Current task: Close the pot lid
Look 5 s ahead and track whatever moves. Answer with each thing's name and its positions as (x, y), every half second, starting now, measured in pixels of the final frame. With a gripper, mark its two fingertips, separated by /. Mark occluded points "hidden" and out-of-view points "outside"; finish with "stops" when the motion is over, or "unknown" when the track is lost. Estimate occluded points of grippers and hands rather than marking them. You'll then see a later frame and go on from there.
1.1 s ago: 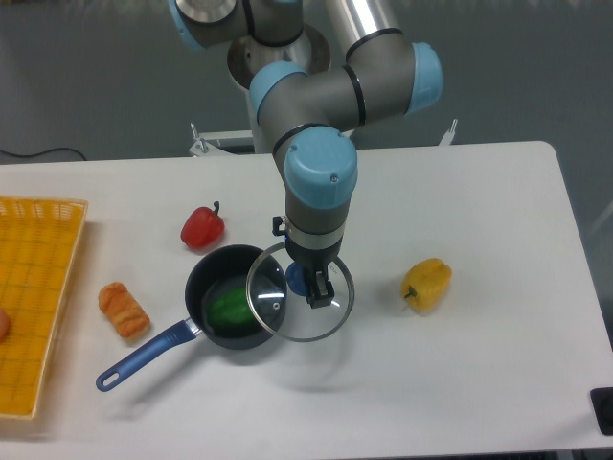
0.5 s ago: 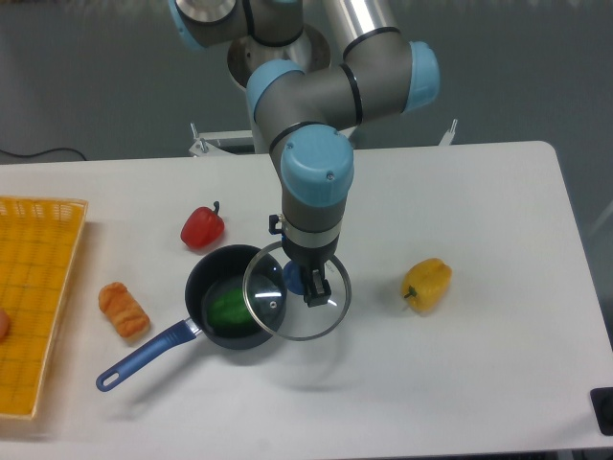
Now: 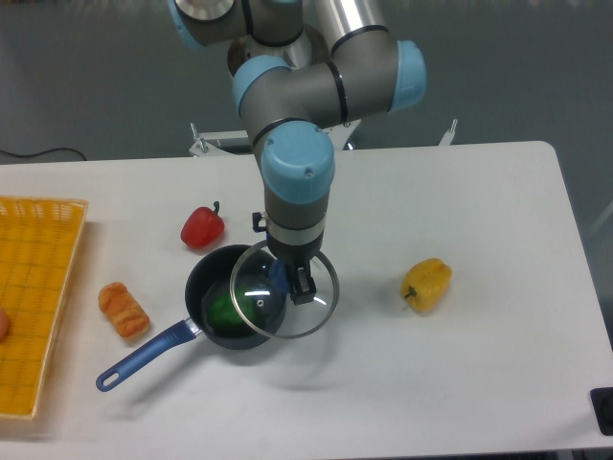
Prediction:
glass pot lid with blue knob: (284, 289) (264, 288) (246, 285) (233, 281) (230, 282) (232, 287) stops
gripper: (299, 294)/(290, 264) (280, 294)/(272, 264) (250, 289)/(243, 259) (236, 286)/(230, 257) (235, 288)/(229, 260) (236, 293)/(230, 264) stops

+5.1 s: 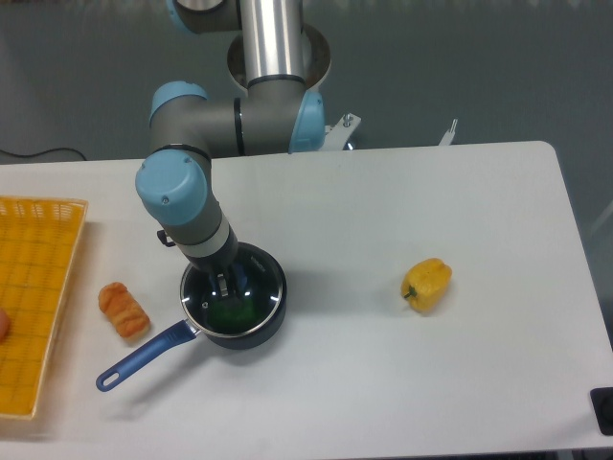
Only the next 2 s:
gripper: (237, 297)/(231, 265) (242, 297)/(235, 265) (241, 297)/(235, 265) (242, 305)/(232, 257) (237, 310)/(227, 263)

